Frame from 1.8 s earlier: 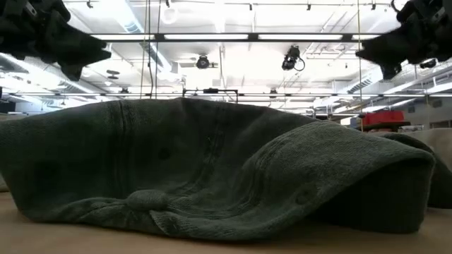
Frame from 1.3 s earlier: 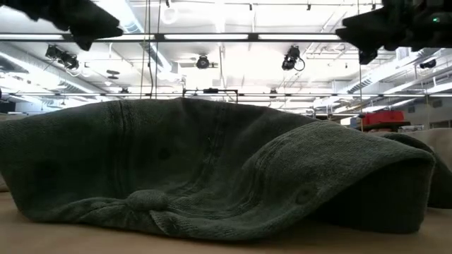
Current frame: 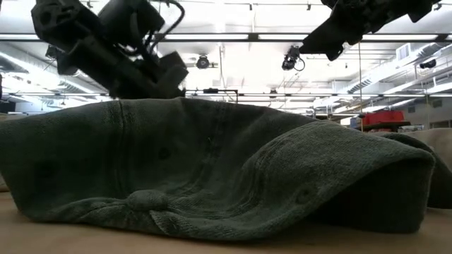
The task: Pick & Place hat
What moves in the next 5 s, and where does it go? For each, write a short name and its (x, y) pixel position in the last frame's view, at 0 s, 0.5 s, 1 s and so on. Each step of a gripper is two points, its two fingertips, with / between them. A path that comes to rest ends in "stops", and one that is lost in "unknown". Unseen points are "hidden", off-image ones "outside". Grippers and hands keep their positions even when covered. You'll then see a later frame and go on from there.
robot's left gripper: (197, 138)/(203, 135) (198, 144)/(198, 144) (188, 77)/(188, 77) (176, 67)/(176, 67) (156, 100)/(158, 100) (153, 128)/(155, 128) (152, 121)/(160, 124) (179, 116)/(181, 116) (180, 127)/(180, 127) (180, 129)/(180, 129) (193, 81)/(194, 81)
robot's right gripper: (303, 43)/(299, 51) (303, 43)/(299, 51) (304, 46)/(300, 53) (306, 49)/(302, 56) (305, 49)/(302, 56) (306, 50)/(303, 57) (308, 53)/(304, 60) (308, 53)/(304, 60) (309, 54)/(305, 61) (309, 60)/(305, 67) (363, 74)/(353, 85)

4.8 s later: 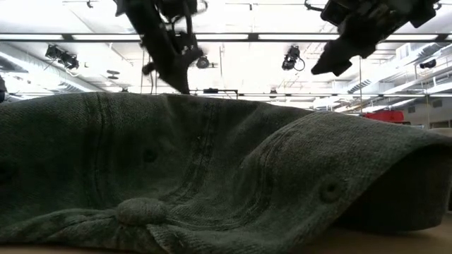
beige cap: (432, 154) (432, 154) (432, 154) (431, 147) (331, 72) (280, 73) hidden hidden hidden hidden hidden
robot's left gripper: (190, 94)/(190, 94) (195, 77)/(198, 76) (194, 78)/(198, 77) (193, 78)/(197, 78) (193, 78)/(197, 78) (193, 78)/(198, 78) (193, 78)/(198, 78) (194, 78)/(198, 78) (155, 85)/(155, 82) (58, 94)/(46, 87) (51, 128)/(29, 129)
robot's right gripper: (321, 63)/(314, 71) (401, 110)/(392, 117) (408, 157)/(396, 157) (412, 140)/(410, 140) (310, 47)/(309, 47) (270, 53)/(270, 53) (278, 105)/(277, 105) (282, 113)/(276, 107) (273, 73)/(267, 70) (271, 47)/(265, 51) (272, 48)/(265, 52)

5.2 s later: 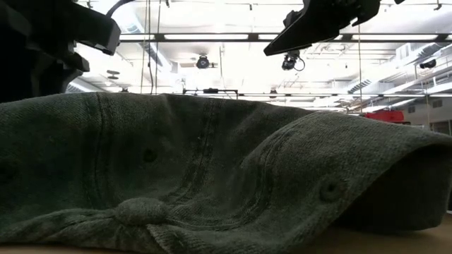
beige cap: hidden hidden hidden hidden hidden hidden hidden hidden hidden (275, 77) (214, 38)
tan cap: hidden hidden hidden (182, 91) (165, 99) hidden hidden hidden hidden hidden hidden
robot's left gripper: (51, 130)/(29, 132) (54, 156)/(49, 160) (133, 98)/(132, 98) (176, 91)/(176, 92) (154, 97)/(154, 97) (101, 139)/(101, 140) (99, 145)/(99, 147) (96, 147)/(96, 148) (91, 143)/(89, 149) (122, 89)/(121, 93) (127, 48)/(132, 52)
robot's right gripper: (272, 48)/(265, 52) (273, 49)/(267, 54) (247, 24)/(244, 32) (224, 37)/(223, 42) (229, 47)/(227, 51) (264, 84)/(263, 79) (280, 119)/(280, 118) (282, 141)/(281, 141) (292, 123)/(292, 123) (273, 50)/(273, 50) (226, 32)/(226, 32)

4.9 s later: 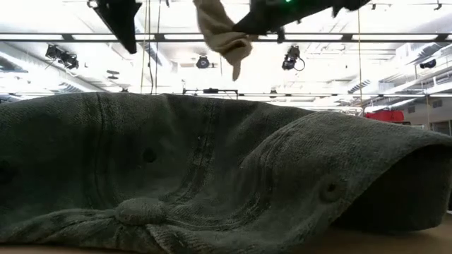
beige cap: (222, 32) (182, 66) (158, 95) (157, 101) hidden hidden hidden hidden hidden hidden hidden
robot's left gripper: (128, 49)/(132, 54) (131, 46)/(135, 51) (130, 45)/(134, 50) (129, 45)/(135, 49) (137, 50)/(146, 55) (152, 68)/(156, 70) (155, 118)/(155, 118) (141, 118)/(141, 118) (121, 144)/(121, 144) (140, 119)/(140, 119) (125, 81)/(125, 81)
robot's right gripper: (232, 29)/(232, 30) (192, 65)/(192, 65) (178, 101)/(178, 102) (178, 104)/(182, 106) (198, 66)/(205, 68) (285, 1)/(285, 2) (299, 8)/(299, 8) (291, 48)/(291, 48) (284, 71)/(284, 71) (281, 67)/(281, 68) (279, 61)/(279, 62)

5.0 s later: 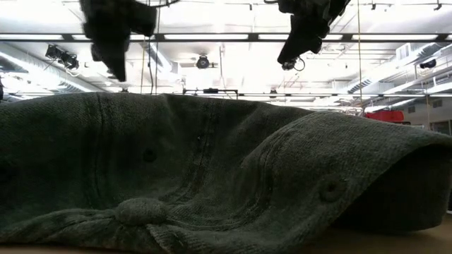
tan cap: hidden hidden hidden hidden (127, 74) (146, 101) hidden hidden hidden hidden hidden
robot's left gripper: (125, 81)/(125, 81) (95, 103)/(96, 97) (88, 148)/(90, 150) (102, 86)/(102, 87) (142, 56)/(141, 57) (173, 87)/(172, 87) (163, 120)/(163, 120) (179, 108)/(178, 108) (172, 126)/(171, 127) (175, 119)/(173, 123) (170, 100)/(169, 105)
robot's right gripper: (279, 61)/(279, 62) (278, 58)/(278, 59) (279, 59)/(279, 59) (279, 59)/(279, 59) (274, 56)/(274, 56) (270, 73)/(270, 74) (268, 73)/(268, 73) stops

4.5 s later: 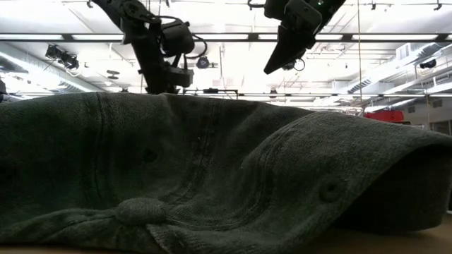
faded green baseball cap: (213, 173) (213, 173) (213, 173) (213, 173) (213, 173) (213, 173) (213, 173) (213, 173) (217, 173) (261, 157) (287, 152)
dark gray-green cap: hidden hidden hidden hidden hidden hidden hidden hidden (395, 173) (399, 60) (375, 58)
robot's left gripper: (175, 119)/(173, 123) (170, 100)/(169, 105) (175, 101)/(175, 101) (181, 123)/(181, 123) (174, 122)/(174, 122) (162, 85)/(162, 85) (170, 78)/(170, 78) (187, 74)/(186, 73) (184, 72)/(184, 71) stops
robot's right gripper: (266, 71)/(266, 72) (266, 72)/(266, 72) (266, 84)/(266, 84) (259, 77)/(259, 77) (260, 79)/(260, 79) (263, 80)/(263, 81) (280, 66)/(278, 73) (292, 137)/(288, 136) (294, 158)/(291, 156) (326, 105)/(326, 105) (303, 49)/(303, 49)

